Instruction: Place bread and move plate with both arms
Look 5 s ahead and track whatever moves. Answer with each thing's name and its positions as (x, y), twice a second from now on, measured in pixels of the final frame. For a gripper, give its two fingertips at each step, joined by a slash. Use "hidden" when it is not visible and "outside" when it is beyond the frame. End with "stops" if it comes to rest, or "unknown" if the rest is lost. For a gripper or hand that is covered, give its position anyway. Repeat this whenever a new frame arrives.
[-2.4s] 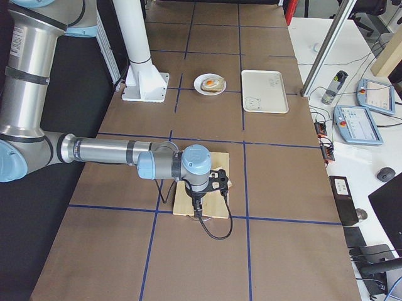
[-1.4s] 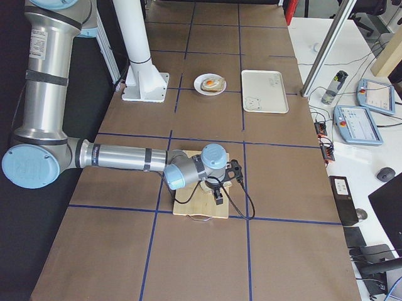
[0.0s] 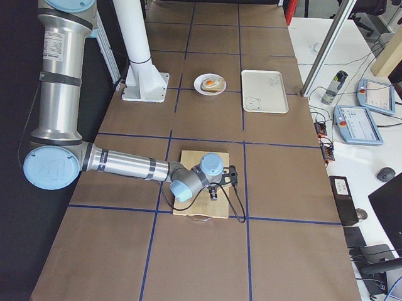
bread slice: (215, 180) (215, 180) (215, 180) (215, 180) (215, 180) (215, 180) (216, 179) (216, 174) (220, 154) (223, 134) (222, 112)
robot's right gripper: (212, 183)/(214, 196) (212, 184)/(214, 195) (213, 187)/(213, 191) (213, 188)/(213, 191) (213, 188)/(213, 192) (213, 188)/(213, 192) (212, 190)/(212, 191) (211, 184)/(212, 185) (214, 167)/(214, 167) (222, 132)/(222, 132) (226, 93)/(226, 93)

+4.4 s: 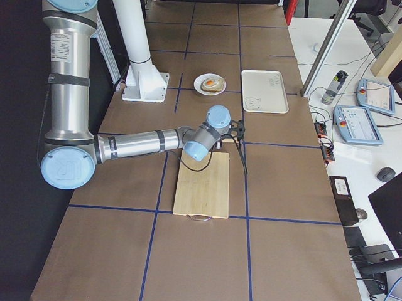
bread slice: (224, 137) (222, 115) (220, 93) (218, 77) (216, 78) (213, 80) (211, 81) hidden hidden hidden (211, 81)
robot's right gripper: (221, 138)/(221, 139) (226, 97)/(226, 98) (219, 77)/(219, 77) (212, 75)/(212, 75) (206, 79)/(206, 79) (203, 83)/(203, 83) (205, 84)/(205, 84) (213, 86)/(210, 94) (226, 92)/(224, 105) (232, 117)/(235, 131) (222, 155)/(230, 172)

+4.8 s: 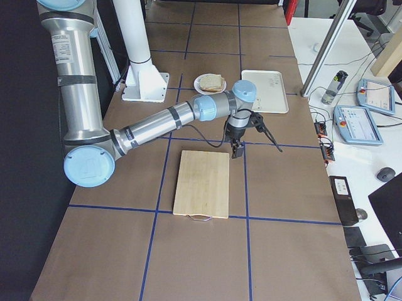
robot's left gripper: outside/(218, 3) outside/(225, 1) (232, 6)/(229, 9) (226, 24)/(223, 25) (220, 38)/(220, 36) (214, 55)/(215, 50) (205, 72)/(206, 67) (205, 76)/(206, 72) (205, 78)/(206, 74) (206, 80)/(207, 77) (206, 81)/(207, 79)
robot's right gripper: (227, 143)/(234, 158) (205, 178)/(214, 197) (191, 189)/(198, 210) stops

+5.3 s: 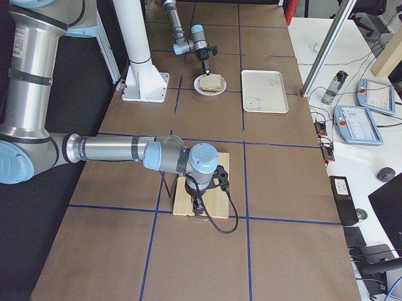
bread slice: (211, 81) (212, 82) (213, 78) (224, 75) (244, 72) (256, 74) (262, 78) (268, 83) stops
white plate with egg toast: (210, 85) (210, 85) (212, 81) (222, 78) (242, 75) (254, 77) (260, 81) (266, 86) stops
robot's left gripper: (207, 82)/(207, 80) (207, 81)/(207, 81) (207, 79)/(207, 78) (215, 73)/(215, 73) (232, 71)/(232, 71) (251, 77)/(251, 76) (257, 83)/(258, 83) (257, 84)/(257, 83) (256, 81)/(261, 78) (255, 71)/(262, 67) (248, 56)/(252, 56)

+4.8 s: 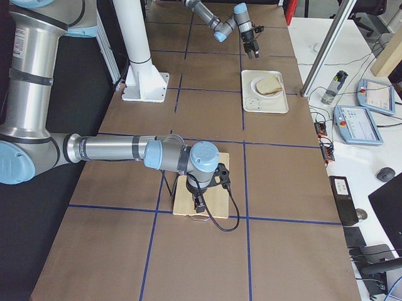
robot's left gripper: (250, 61)/(255, 60) (246, 44)/(247, 47) (246, 23)/(243, 29) (241, 7)/(238, 12) (233, 1)/(231, 6) (220, 0)/(219, 5) stops

